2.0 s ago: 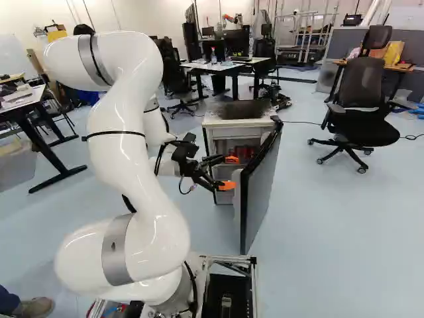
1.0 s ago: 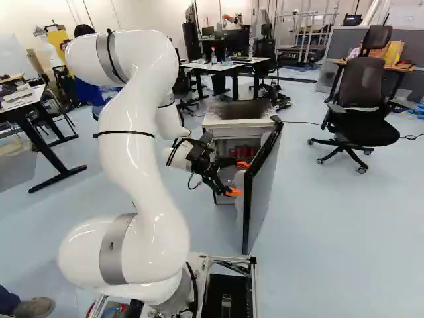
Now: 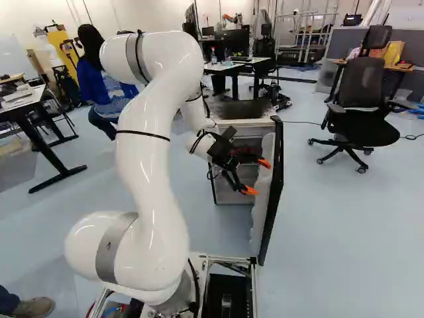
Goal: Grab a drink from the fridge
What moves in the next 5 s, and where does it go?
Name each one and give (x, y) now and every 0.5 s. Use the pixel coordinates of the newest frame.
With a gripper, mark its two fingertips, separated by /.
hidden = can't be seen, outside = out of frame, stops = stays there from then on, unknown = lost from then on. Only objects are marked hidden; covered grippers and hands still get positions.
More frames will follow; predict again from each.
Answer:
mini fridge door: (268, 189) (278, 190) (288, 191) (297, 191) (304, 190) stops
gripper: (270, 167)/(258, 193) (282, 166)/(267, 192) (295, 165)/(277, 190) (307, 163)/(288, 189) (317, 161)/(298, 187) (318, 159)/(303, 186) (313, 153)/(308, 181) (299, 145)/(306, 171) (279, 142)/(294, 165) (259, 142)/(278, 160) (245, 143)/(268, 155)

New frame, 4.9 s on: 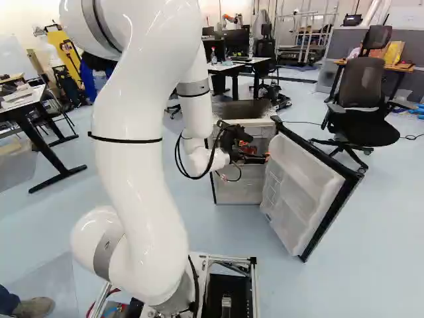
gripper: (247, 142)/(269, 156) (235, 143)/(261, 150) (229, 146)/(257, 150) (225, 148)/(254, 151) (223, 150)/(251, 153) (221, 154)/(248, 156) (220, 158)/(246, 159) stops

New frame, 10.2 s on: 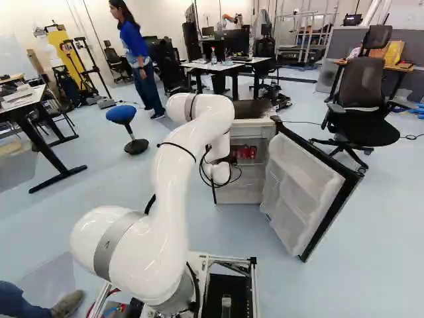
red soda can: (232, 153) (231, 154) (229, 154) (227, 154) (226, 154) (225, 152) (225, 149) (225, 146) (224, 140) (224, 134) (224, 127)
gripper: (227, 154)/(236, 155) (225, 155)/(235, 156) (224, 156)/(234, 156) (222, 156)/(233, 156) (220, 156)/(232, 156) (219, 154)/(231, 155) (219, 151)/(231, 152) (219, 148)/(231, 148) (218, 142)/(231, 143) (217, 136)/(230, 137) (217, 129)/(230, 129)

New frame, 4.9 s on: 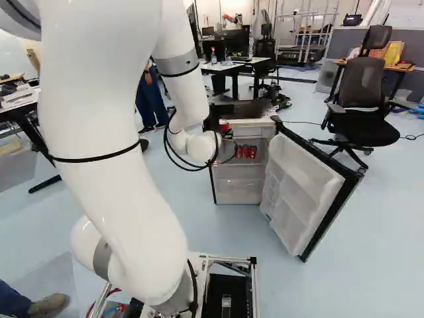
red soda can: (223, 129) (225, 121) (227, 115) (228, 111) (231, 111) (234, 111) (234, 111) (234, 111) (234, 111) hidden hidden
gripper: (217, 131)/(230, 131) (218, 123)/(231, 124) (221, 117)/(233, 117) (222, 112)/(235, 113) (225, 112)/(237, 113) (228, 111)/(240, 112) (228, 111)/(240, 112) (223, 111)/(245, 112) (219, 112)/(252, 113) (227, 113)/(261, 113) (238, 113)/(272, 114)

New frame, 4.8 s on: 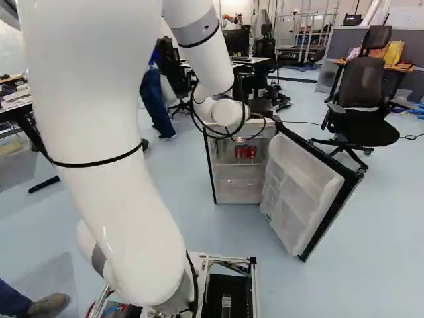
gripper: (234, 113)/(268, 113) (246, 113)/(280, 115) (258, 115)/(292, 119) (269, 117)/(304, 123) (279, 118)/(315, 127) (288, 118)/(325, 132) (297, 120)/(332, 135) (306, 121)/(339, 138) (310, 122)/(342, 138) stops

